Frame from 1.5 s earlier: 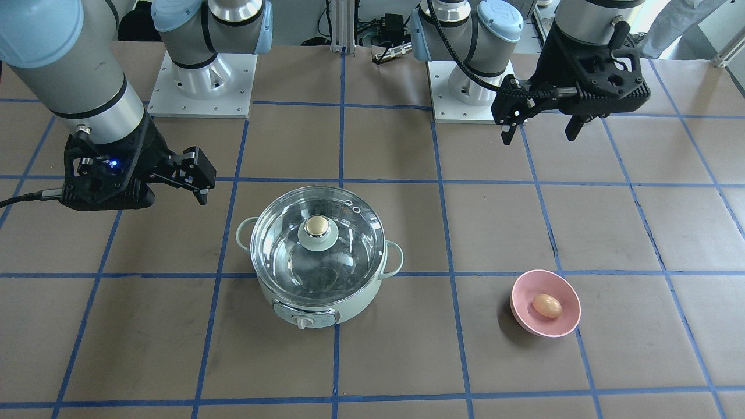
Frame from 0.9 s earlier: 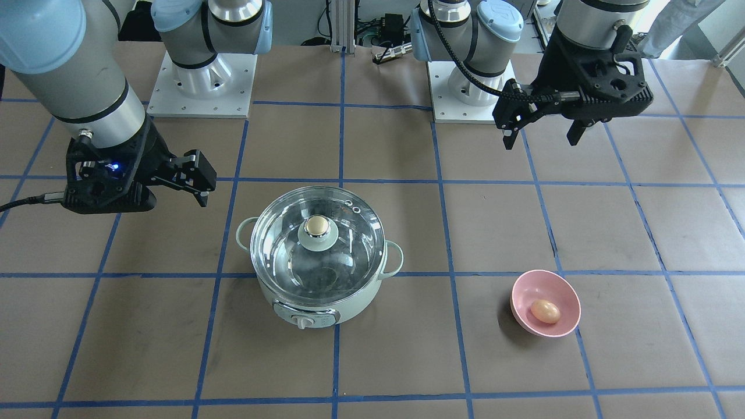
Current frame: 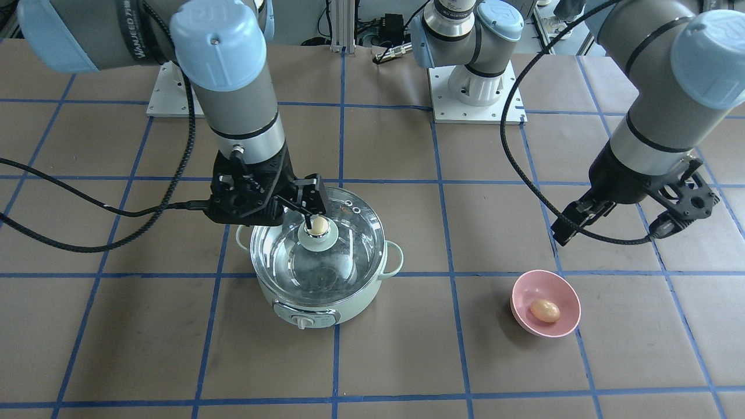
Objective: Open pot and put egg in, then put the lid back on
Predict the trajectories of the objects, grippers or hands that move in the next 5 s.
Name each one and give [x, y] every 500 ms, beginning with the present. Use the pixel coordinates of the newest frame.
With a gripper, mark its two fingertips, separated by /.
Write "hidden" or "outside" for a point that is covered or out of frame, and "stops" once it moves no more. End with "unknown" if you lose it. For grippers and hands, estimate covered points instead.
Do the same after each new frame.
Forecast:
glass pot lid with knob: [318, 241] [318, 241] [318, 241] [317, 241] [316, 242] [312, 244] [304, 247] [263, 248] [209, 249] [154, 250] [136, 251]
brown egg: [545, 311] [544, 312] [544, 313] [544, 313] [544, 312] [544, 312] [544, 312] [544, 311] [544, 310] [544, 309] [537, 295]
robot's left gripper: [598, 213]/[560, 239] [585, 260]/[557, 293] [585, 280]/[567, 317] [569, 286]/[554, 324] [556, 286]/[541, 323] [551, 283]/[537, 318] [549, 286]/[536, 316] [546, 290]/[533, 319] [544, 294]/[533, 320] [543, 302]/[535, 319] [553, 302]/[544, 319]
robot's right gripper: [308, 227]/[252, 223] [342, 241]/[291, 235] [338, 237]/[289, 229] [338, 233]/[290, 225] [336, 233]/[294, 225] [329, 234]/[303, 230] [323, 233]/[296, 230] [256, 231]/[225, 230] [186, 229]/[153, 230] [158, 231]/[124, 234] [144, 232]/[110, 235]

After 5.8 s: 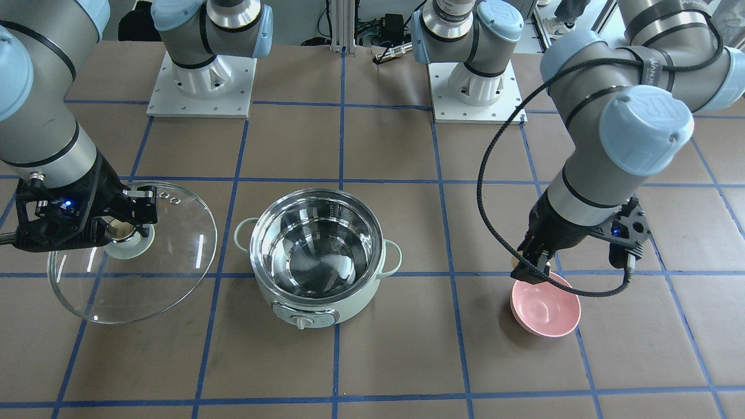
glass pot lid with knob: [133, 253] [133, 253] [133, 253] [136, 253] [138, 253] [138, 253] [138, 253] [142, 253] [145, 253] [145, 253] [154, 251]
brown egg: [523, 263] [442, 256] [361, 249] [340, 252] [329, 255] [329, 257] [328, 262] [327, 265] stops
robot's left gripper: [523, 255]/[518, 277] [420, 240]/[418, 264] [345, 240]/[341, 263] [321, 241]/[316, 263] [317, 246]/[313, 267] [319, 246]/[314, 267] [318, 250]/[314, 271] [318, 254]/[314, 274] [321, 248]/[313, 280] [324, 235]/[311, 273] [399, 224]/[375, 263]

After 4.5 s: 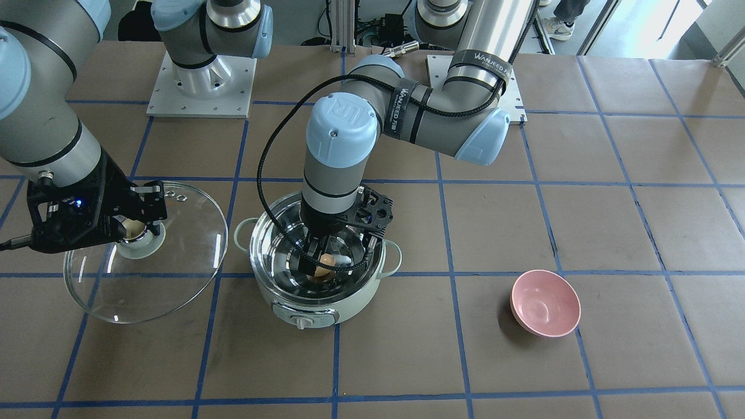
glass pot lid with knob: [145, 253] [154, 251] [188, 249] [249, 246] [311, 243] [315, 243] stops
robot's left gripper: [325, 234]/[311, 272] [405, 224]/[381, 262] [525, 215]/[482, 240] [569, 188]/[510, 197] [559, 178]/[498, 181] [553, 177]/[492, 178] stops
robot's right gripper: [156, 232]/[123, 238] [157, 231]/[125, 237] [202, 228]/[170, 232] [270, 226]/[240, 229] [321, 224]/[293, 227] [332, 227]/[305, 229] stops

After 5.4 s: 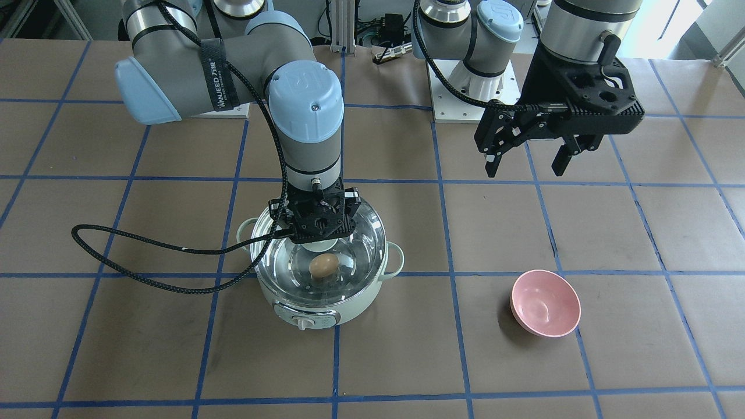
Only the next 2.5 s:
robot's right gripper: [331, 231]/[305, 235] [332, 232]/[306, 236] [332, 232]/[306, 236] [330, 221]/[283, 226] [242, 206]/[185, 201] [177, 186]/[115, 179]

